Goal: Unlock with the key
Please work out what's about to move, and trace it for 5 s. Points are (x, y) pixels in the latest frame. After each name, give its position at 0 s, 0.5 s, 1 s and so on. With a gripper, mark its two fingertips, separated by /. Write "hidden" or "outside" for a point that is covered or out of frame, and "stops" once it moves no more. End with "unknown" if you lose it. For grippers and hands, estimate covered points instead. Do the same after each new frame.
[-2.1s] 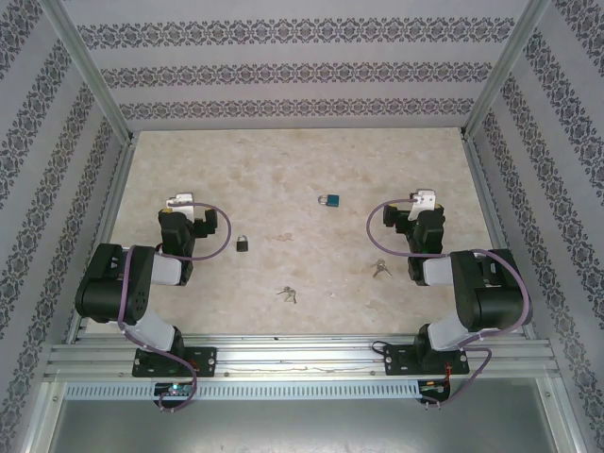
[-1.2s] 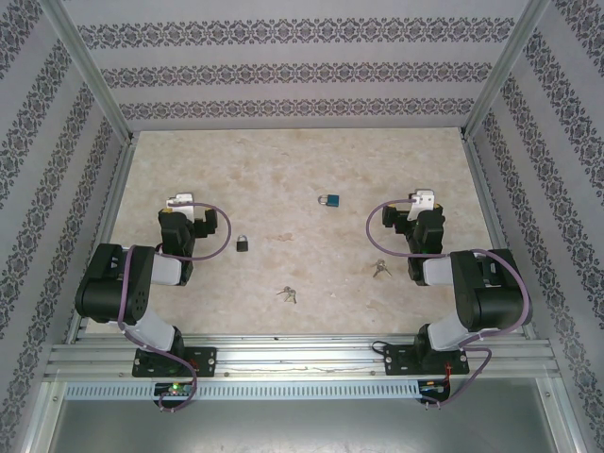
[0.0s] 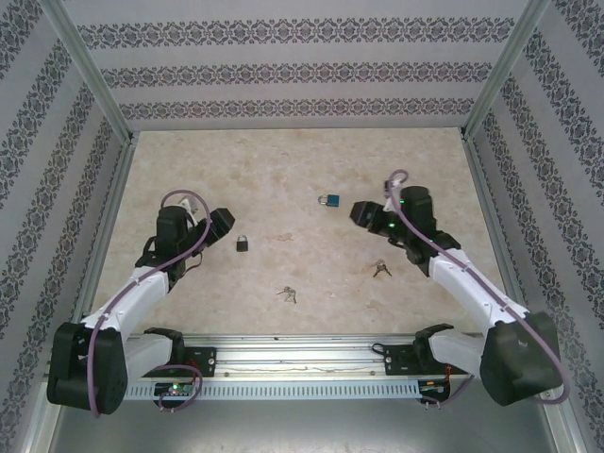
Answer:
bunch of silver keys: (288, 293) (288, 293) (288, 293) (288, 293) (288, 292) (289, 284) (295, 253) (296, 237) (297, 237) (298, 233) (299, 224)
robot's left gripper: (213, 228)/(231, 216) (224, 248)/(238, 238) (220, 259)/(234, 247) (219, 265)/(233, 252) (218, 266)/(232, 253) (218, 265)/(233, 252) (242, 236)/(251, 228) (278, 222)/(289, 218) (289, 224)/(295, 223) (295, 224)/(295, 224) (292, 213)/(292, 213)
robot's right gripper: (351, 209)/(363, 213) (302, 267)/(314, 264) (287, 287)/(299, 280) (286, 293)/(295, 287) (289, 287)/(290, 287) (291, 279)/(292, 279) (301, 246)/(301, 246) (300, 235)/(300, 234) (301, 233)/(301, 233) (303, 232)/(303, 232) (314, 210)/(324, 210)

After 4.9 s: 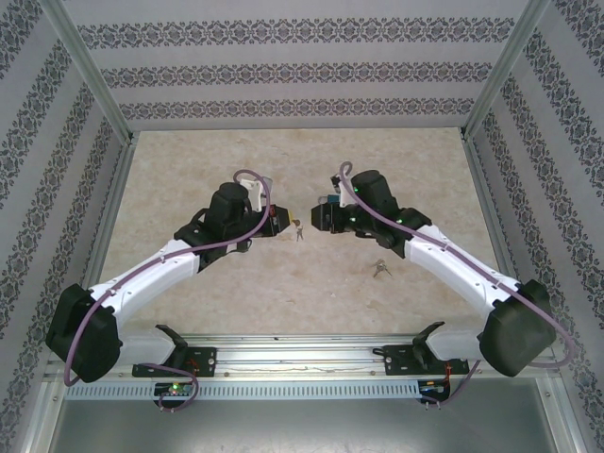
bunch of silver keys: (297, 226) (307, 213) (312, 209) stops
robot's left gripper: (291, 216)/(291, 216) (300, 205)/(300, 205) (306, 198)/(306, 198) (306, 196)/(306, 196) (305, 196)/(305, 196) (305, 195)/(305, 195) (304, 193)/(304, 193) (298, 193)/(302, 192) (305, 193)/(307, 192) stops
robot's right gripper: (311, 216)/(321, 216) (318, 193)/(321, 196) (315, 194)/(317, 195) (313, 202)/(315, 203) (313, 203)/(314, 204) (312, 205)/(313, 205) (313, 205)/(313, 205) (312, 206)/(312, 206) (312, 205)/(312, 205) stops

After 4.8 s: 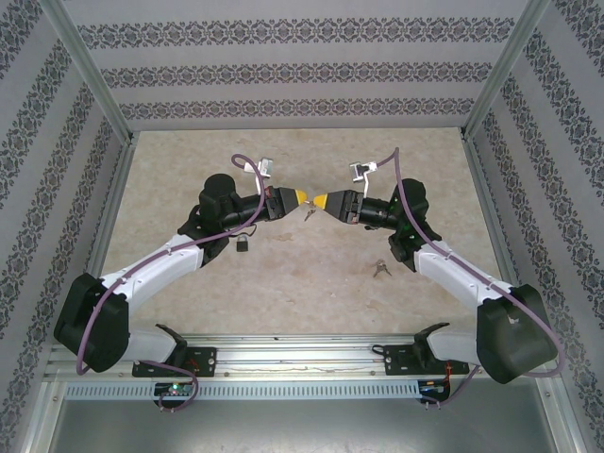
bunch of silver keys: (311, 209) (313, 210) (311, 210) (310, 210) (310, 210) (315, 210) (322, 212) (324, 216) (326, 220) stops
robot's left gripper: (306, 196)/(306, 196) (306, 196)/(306, 196) (306, 196)/(306, 196) (306, 194)/(306, 194) (306, 194)/(306, 194) (284, 193)/(293, 188) (238, 229)/(263, 213) (229, 235)/(252, 227) (232, 246)/(251, 242) (238, 246)/(249, 243) (238, 246)/(249, 243)
robot's right gripper: (314, 200)/(315, 201) (312, 203)/(312, 204) (311, 203)/(312, 204) (310, 206)/(310, 206) (310, 206)/(310, 206) (316, 203)/(316, 203) (324, 212)/(325, 212) (327, 216)/(327, 216) stops

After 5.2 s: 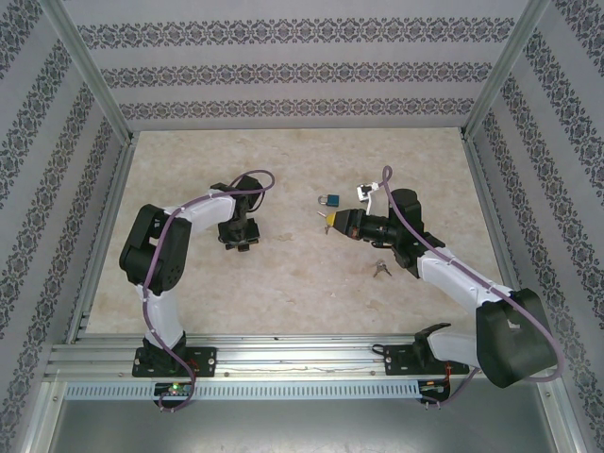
bunch of silver keys: (326, 223) (323, 224) (315, 224) (303, 220) (292, 217) (285, 218) (278, 218) (275, 219) stops
black padlock: (243, 243) (244, 237) (249, 216) (261, 200) (264, 199) stops
robot's left gripper: (237, 247)/(249, 245) (240, 246)/(248, 244) (245, 218)/(252, 215) (259, 199)/(265, 194) (262, 201)/(267, 195) (263, 204)/(268, 198) stops
robot's right gripper: (328, 219)/(328, 219) (328, 223)/(328, 223) (317, 224)/(317, 224) (307, 218)/(307, 218) (296, 215)/(296, 215) (280, 216)/(280, 216) (277, 217)/(277, 217) stops

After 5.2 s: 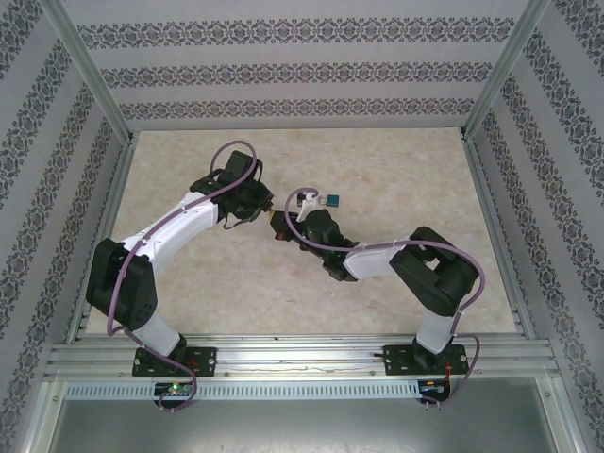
bunch of silver keys: (271, 214) (271, 211) (275, 212) (277, 220) (278, 223) (279, 223) (278, 224) (278, 223) (278, 217) (280, 205) (280, 199)
black padlock: (265, 203) (266, 201) (269, 203) (271, 210) (272, 211) (273, 211) (273, 211) (275, 211) (275, 206) (278, 196) (279, 187)
robot's left gripper: (264, 206)/(268, 201) (264, 203)/(268, 197) (267, 207)/(271, 202) (268, 212)/(272, 206) (270, 212)/(275, 206) (271, 213)/(276, 208) (271, 213)/(276, 208) (274, 213)/(278, 208) (275, 207)/(280, 203) (278, 194)/(281, 189) (279, 187)/(281, 181)
robot's right gripper: (271, 213)/(271, 213) (270, 207)/(270, 207) (273, 212)/(276, 212) (297, 216)/(300, 217) (288, 226)/(292, 227) (283, 224)/(287, 225) (280, 219)/(285, 221) (281, 219)/(282, 219) (282, 214)/(282, 214) (285, 200)/(285, 200) (285, 194)/(285, 194)

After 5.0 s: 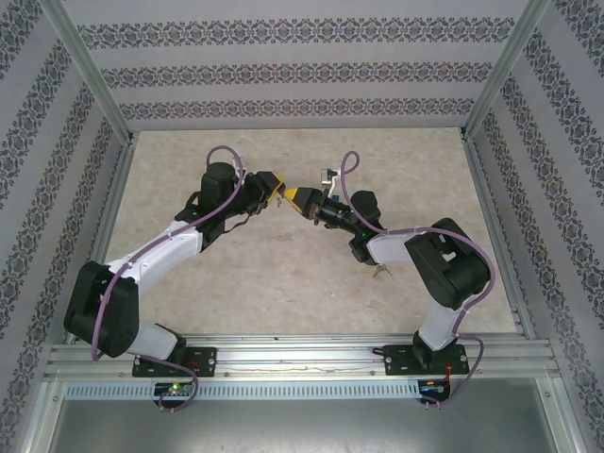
bunch of silver keys: (280, 199) (284, 214) (279, 219) (278, 220) (278, 221) (280, 219) (282, 217) (295, 220) (304, 221) stops
black padlock: (279, 187) (277, 201) (273, 207) (273, 209) (273, 209) (274, 207) (277, 205) (289, 203) (294, 202) stops
robot's left gripper: (279, 187)/(281, 181) (275, 201)/(279, 196) (271, 209)/(275, 204) (271, 209)/(275, 204) (272, 209)/(276, 204) (275, 208)/(278, 203) (278, 204)/(282, 199) (272, 202)/(279, 192) (268, 194)/(279, 186) (271, 203)/(283, 196) (275, 209)/(286, 203)
robot's right gripper: (285, 194)/(285, 194) (288, 206)/(289, 209) (292, 217)/(299, 219) (289, 220)/(298, 219) (279, 215)/(288, 215) (274, 210)/(282, 210) (277, 208)/(279, 208) (292, 209)/(294, 209) (297, 211)/(299, 210) (297, 215)/(297, 214) (297, 216)/(298, 215)

